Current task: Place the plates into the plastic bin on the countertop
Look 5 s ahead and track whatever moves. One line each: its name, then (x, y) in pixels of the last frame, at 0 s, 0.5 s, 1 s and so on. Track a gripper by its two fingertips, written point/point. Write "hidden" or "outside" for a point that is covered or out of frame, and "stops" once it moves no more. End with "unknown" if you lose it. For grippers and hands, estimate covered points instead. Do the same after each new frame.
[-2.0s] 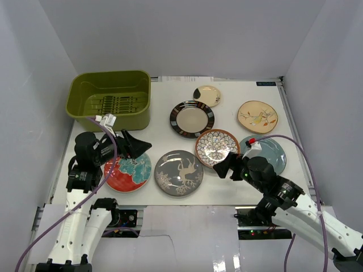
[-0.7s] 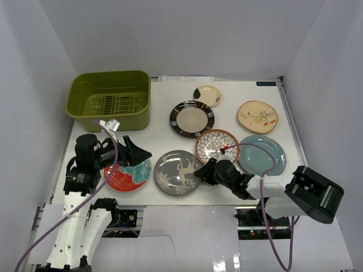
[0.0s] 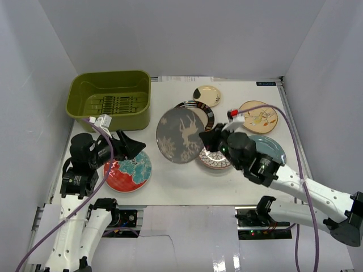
green plastic bin: (109, 100) (109, 100) (109, 100) (115, 105) (121, 108) stops
gray reindeer plate: (180, 135) (142, 70) (124, 93) (137, 103) (132, 102) (123, 112) (121, 116) stops
petal-patterned plate with orange rim: (217, 149) (217, 149) (217, 149) (217, 149) (217, 149) (217, 149) (217, 149) (217, 149) (217, 149) (204, 158) (164, 95)
robot's left gripper: (134, 144)/(145, 144) (131, 148)/(142, 147) (128, 147)/(140, 145) (121, 138)/(133, 136) (120, 136)/(132, 133) (121, 134)/(133, 132) (138, 143)/(147, 140) (184, 160)/(196, 158) (195, 153)/(203, 151) (188, 155)/(188, 155) (152, 105)/(152, 105)
robot's right gripper: (201, 133)/(201, 133) (162, 68)/(162, 68) (138, 87)/(138, 87) (150, 97)/(150, 97) (148, 94)/(148, 94) (133, 104)/(145, 104) (147, 86)/(165, 84) (219, 122)/(235, 122) (222, 133)/(237, 133) (223, 136)/(237, 136) (225, 134)/(239, 133)

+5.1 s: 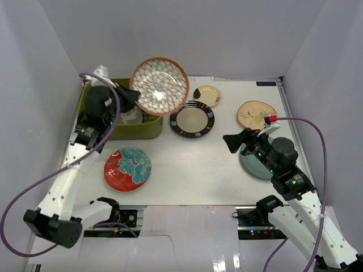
petal-patterned plate with orange rim: (159, 86) (131, 98) (131, 108) (128, 111) (126, 112) (126, 112) (126, 112) (126, 112) hidden hidden hidden
red plate with teal flower: (128, 169) (128, 169) (128, 169) (128, 169) (128, 169) (133, 168) (147, 151) (124, 101) (126, 102) (126, 109) (127, 112)
robot's left gripper: (139, 93)/(139, 93) (115, 104)/(115, 104) (114, 112)/(117, 110) (105, 111)/(118, 100) (107, 103)/(122, 94) (133, 111)/(146, 112) (118, 99)/(132, 110) (126, 103)/(139, 112) (130, 106)/(143, 113) (129, 114)/(144, 113) (138, 120)/(151, 116)
robot's right gripper: (223, 136)/(237, 134) (212, 148)/(224, 146) (188, 160)/(200, 157) (163, 158)/(175, 156) (146, 164)/(154, 165) (148, 168)/(149, 168) (168, 142)/(169, 141) (141, 96)/(142, 96) (138, 103)/(139, 103) (132, 105)/(147, 105) (173, 81)/(190, 80)

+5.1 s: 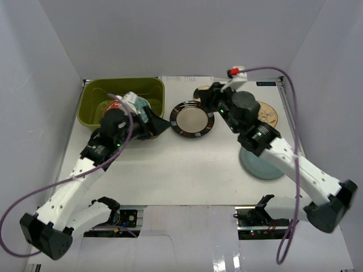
plain blue-green plate: (264, 157) (264, 157) (263, 158) (250, 159) (218, 153) (180, 123) (132, 89) (129, 95) (129, 101) (127, 107) (126, 110)
robot's left gripper: (157, 128)/(171, 124) (220, 155)/(234, 156) (243, 152)/(249, 152) (229, 159)/(230, 159) (199, 135)/(199, 135) (158, 106)/(159, 105) (108, 87)/(108, 87) (109, 92)/(109, 92) (109, 99)/(110, 98) (99, 112)/(109, 100) (96, 98)/(109, 86)
robot's right gripper: (199, 90)/(206, 90) (244, 116)/(253, 116) (239, 128)/(248, 127) (233, 131)/(246, 129) (235, 128)/(250, 127) (238, 128)/(254, 128) (225, 139)/(240, 139) (216, 143)/(231, 142) (213, 136)/(227, 140) (211, 134)/(221, 141) (203, 121)/(209, 129)

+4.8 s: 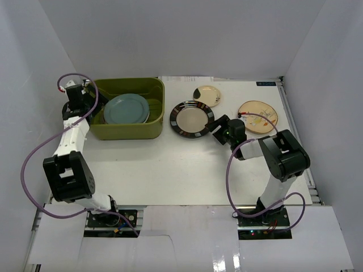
beige plate with dark striped rim: (192, 119) (191, 119) (202, 129) (216, 107) (167, 85) (126, 98) (127, 105) (125, 109) stops
robot's left gripper: (94, 111)/(106, 99) (118, 91)/(132, 85) (130, 104)/(142, 105) (138, 116)/(149, 126) (133, 124)/(146, 130) (135, 121)/(148, 130) (133, 119)/(147, 124) (118, 115)/(136, 113) (112, 113)/(131, 109) (135, 113)/(149, 110) (167, 123)/(181, 121)
robot's right gripper: (206, 125)/(213, 133) (203, 125)/(204, 126) (215, 140)/(215, 141) (232, 116)/(233, 117) (182, 84)/(182, 84) (140, 95)/(141, 95) (133, 101)/(146, 103) (134, 109)/(150, 105) (148, 98)/(166, 93) (215, 99)/(228, 102) (275, 129)/(282, 143)

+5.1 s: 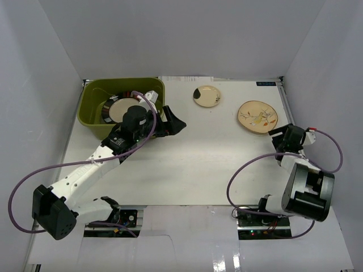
tan plate with bird design: (258, 117) (257, 116) (245, 103) (193, 83) (133, 89) (124, 102) (125, 106) stops
small cream plate with dark patch: (207, 96) (207, 96) (207, 96) (207, 96) (207, 96) (207, 96) (207, 96) (207, 96) (207, 96) (206, 100) (171, 72)
robot's left gripper: (170, 125)/(184, 124) (179, 130)/(193, 133) (171, 130)/(185, 136) (150, 117)/(165, 124) (135, 113)/(152, 120) (134, 114)/(152, 120) (132, 112)/(150, 118) (124, 112)/(144, 115) (138, 124)/(157, 129) (140, 124)/(159, 130) (124, 119)/(143, 122)
robot's right gripper: (272, 131)/(279, 144) (266, 126)/(268, 132) (268, 123)/(268, 123) (212, 84)/(212, 85) (142, 88)/(143, 88) (138, 100)/(143, 101) (134, 102)/(150, 101) (176, 85)/(190, 85) (213, 100)/(221, 106) (216, 100)/(216, 101) (195, 72)/(195, 72)

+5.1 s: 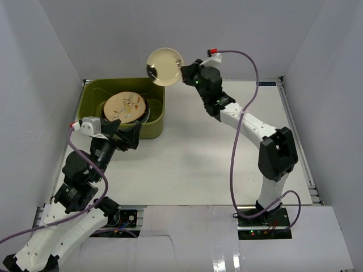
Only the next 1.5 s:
small cream plate with dark patch: (165, 67) (124, 85) (123, 104) (123, 105)
robot's left gripper: (120, 119)/(140, 122) (109, 120)/(129, 120) (108, 119)/(127, 118) (110, 124)/(129, 123)
robot's right gripper: (184, 68)/(184, 68) (138, 95)/(138, 95) (133, 100)/(149, 97) (185, 118)/(202, 113)

